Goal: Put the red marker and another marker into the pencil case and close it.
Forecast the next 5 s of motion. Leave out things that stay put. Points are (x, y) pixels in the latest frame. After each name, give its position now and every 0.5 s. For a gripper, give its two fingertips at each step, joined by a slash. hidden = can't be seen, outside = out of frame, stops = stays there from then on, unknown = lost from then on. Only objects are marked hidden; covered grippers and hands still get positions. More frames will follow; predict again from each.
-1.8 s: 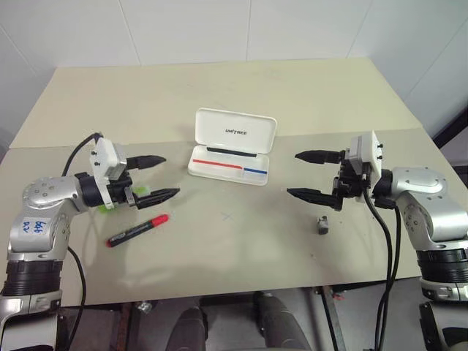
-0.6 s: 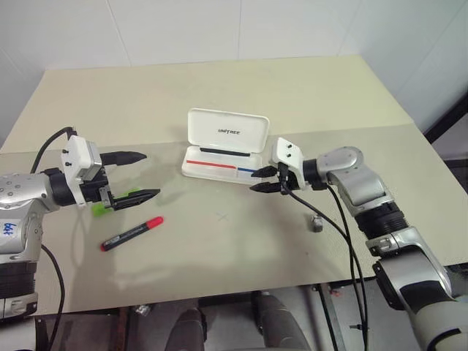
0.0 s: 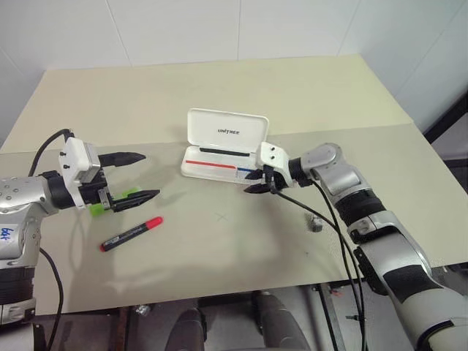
white pencil case: (227, 146) (225, 149) (229, 171) (229, 189) (227, 191) (227, 187) (230, 185) (230, 184) (230, 184) (230, 186) (230, 191)
left gripper: (146, 156)/(160, 191) (153, 158)/(165, 194) (161, 165)/(171, 202) (167, 171)/(176, 208) (170, 173)/(178, 209) (168, 173)/(177, 210) (166, 176)/(174, 213) (165, 175)/(175, 212) (166, 170)/(176, 207) (167, 168)/(177, 205) (171, 176)/(180, 213)
right gripper: (245, 178)/(244, 190) (248, 181)/(247, 189) (257, 203)/(257, 209) (262, 219)/(262, 224) (258, 216)/(261, 227) (252, 206)/(256, 220) (253, 198)/(254, 217) (250, 171)/(249, 201) (241, 153)/(236, 187) (233, 160)/(224, 193) (232, 178)/(225, 213)

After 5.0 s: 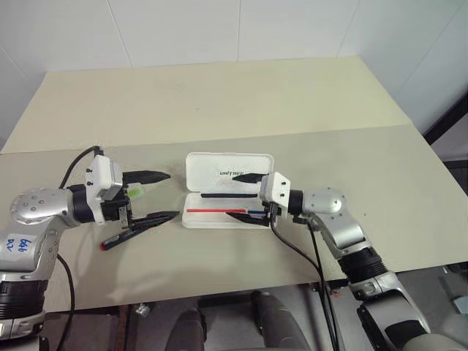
black marker with red cap: (132, 233) (132, 233) (132, 233) (132, 233) (132, 233) (132, 233) (135, 222) (162, 207) (205, 198) (224, 199) (229, 199)
left gripper: (171, 176)/(180, 213) (174, 179)/(182, 215) (169, 185)/(176, 221) (153, 198)/(160, 233) (135, 211)/(144, 243) (135, 225)/(138, 251) (135, 218)/(138, 231) (160, 203)/(162, 213) (201, 194)/(203, 205) (219, 194)/(219, 210) (223, 191)/(220, 220)
right gripper: (232, 178)/(225, 213) (229, 179)/(223, 214) (236, 175)/(232, 212) (255, 168)/(257, 208) (271, 162)/(277, 204) (267, 158)/(271, 200) (272, 157)/(274, 198) (282, 158)/(281, 196) (298, 165)/(292, 201) (307, 167)/(297, 204) (303, 163)/(292, 199)

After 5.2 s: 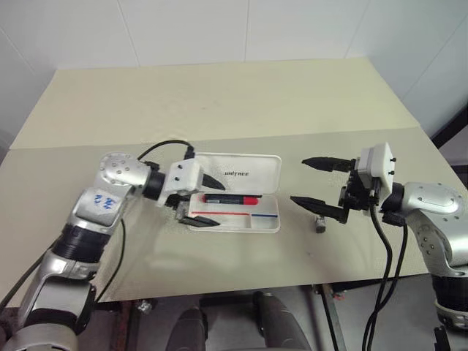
green highlighter: hidden (124, 197) (124, 197) (124, 197) (122, 191) (136, 192) (191, 204) (215, 207) (222, 218) stops
left gripper: (225, 189)/(220, 224) (142, 175)/(147, 210) (113, 174)/(122, 202) (118, 178)/(127, 203) (118, 186)/(123, 197) (134, 185)/(135, 200) (189, 198)/(188, 213) (210, 200)/(211, 215) (219, 211)/(218, 225) (222, 203)/(216, 237) (229, 193)/(222, 231)
right gripper: (301, 162)/(290, 197) (278, 146)/(271, 186) (262, 146)/(259, 189) (262, 148)/(258, 191) (263, 146)/(260, 191) (270, 149)/(265, 189) (290, 166)/(282, 203) (294, 174)/(283, 209) (292, 175)/(282, 212) (298, 173)/(285, 209) (305, 174)/(293, 209)

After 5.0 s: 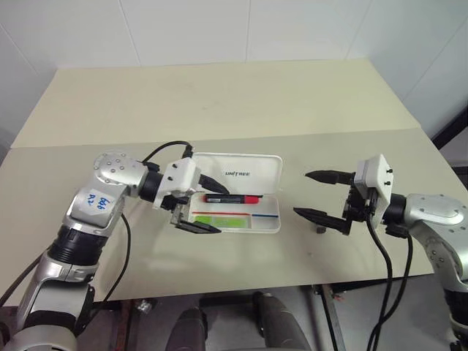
small gray eraser: (318, 224) (318, 224) (319, 224) (317, 221) (292, 206) (255, 222) (259, 223) (262, 223) stops
left gripper: (229, 193)/(222, 231) (205, 181)/(201, 218) (197, 177)/(194, 215) (195, 175)/(192, 213) (195, 175)/(192, 214) (192, 180)/(189, 219) (190, 178)/(189, 218) (189, 177)/(189, 216) (186, 175)/(186, 215) (175, 178)/(175, 189) (172, 140)/(173, 143)
right gripper: (305, 174)/(293, 209) (333, 199)/(314, 224) (328, 216)/(307, 230) (313, 215)/(304, 221) (283, 202)/(281, 209) (245, 219)/(244, 227) (249, 211)/(249, 228) (252, 200)/(253, 228) (257, 184)/(259, 223) (298, 159)/(292, 199) (310, 143)/(300, 181)

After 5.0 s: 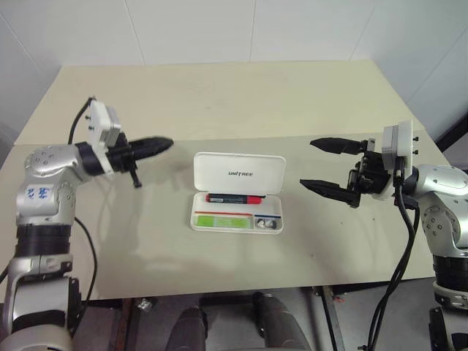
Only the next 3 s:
white pencil case: (235, 193) (236, 199) (236, 206) (236, 211) stops
left gripper: (172, 140)/(173, 143) (185, 160)/(186, 163) (197, 179)/(199, 182) (208, 205)/(209, 208) (215, 213)/(216, 216) (220, 213)/(222, 216) (191, 174)/(193, 181)
right gripper: (310, 143)/(300, 181) (309, 145)/(298, 183) (308, 147)/(297, 185) (307, 151)/(295, 187) (303, 156)/(291, 192) stops

